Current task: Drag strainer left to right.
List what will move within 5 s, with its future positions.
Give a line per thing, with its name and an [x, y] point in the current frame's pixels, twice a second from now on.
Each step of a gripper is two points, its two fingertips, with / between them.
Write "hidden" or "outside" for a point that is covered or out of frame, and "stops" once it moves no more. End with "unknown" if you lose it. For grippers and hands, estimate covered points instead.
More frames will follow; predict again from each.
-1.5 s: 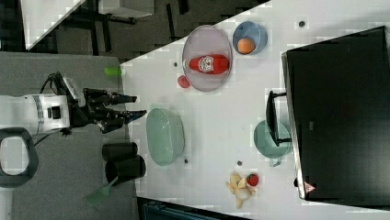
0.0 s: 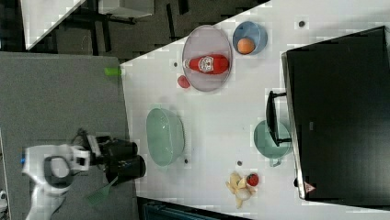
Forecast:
green oval strainer: [165, 136] [166, 136] [167, 137] [169, 137] [178, 135] [187, 134] [203, 131] [218, 130] [227, 129] [232, 130] [232, 130]
black robot gripper: [133, 146]/[138, 163] [146, 139]/[150, 159] [158, 132]/[163, 154] [170, 125]/[175, 150] [181, 122]/[185, 148] [192, 120]/[195, 146] [210, 117]/[212, 145] [227, 114]/[229, 144] [239, 114]/[241, 145] [246, 115]/[248, 147] [191, 126]/[198, 160]

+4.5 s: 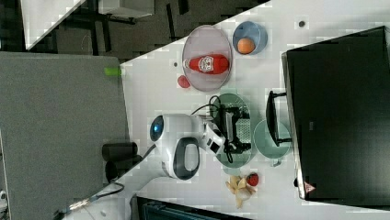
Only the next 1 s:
black robot gripper: [248, 114]/[250, 146] [193, 126]/[200, 159] [138, 138]/[150, 172]

